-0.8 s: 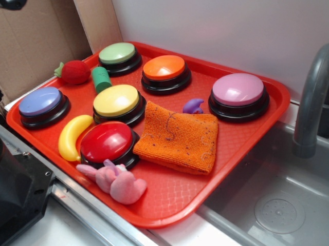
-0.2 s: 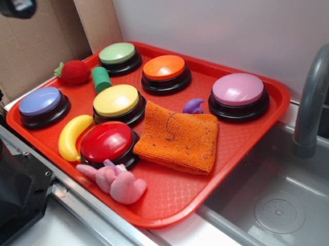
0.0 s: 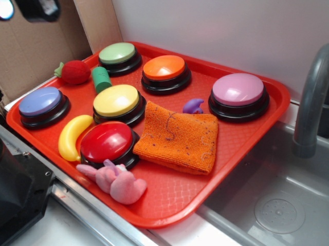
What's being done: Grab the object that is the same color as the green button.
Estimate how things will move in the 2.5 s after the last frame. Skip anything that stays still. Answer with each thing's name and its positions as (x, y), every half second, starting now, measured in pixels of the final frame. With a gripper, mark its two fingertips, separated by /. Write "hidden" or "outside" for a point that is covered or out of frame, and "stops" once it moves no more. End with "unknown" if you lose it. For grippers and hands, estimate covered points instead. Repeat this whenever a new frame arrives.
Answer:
robot's right gripper: (10, 19)/(46, 20) (51, 48)/(92, 38) (81, 71)/(117, 60) (93, 87)/(125, 76) (97, 91)/(125, 81) (98, 90)/(123, 81)

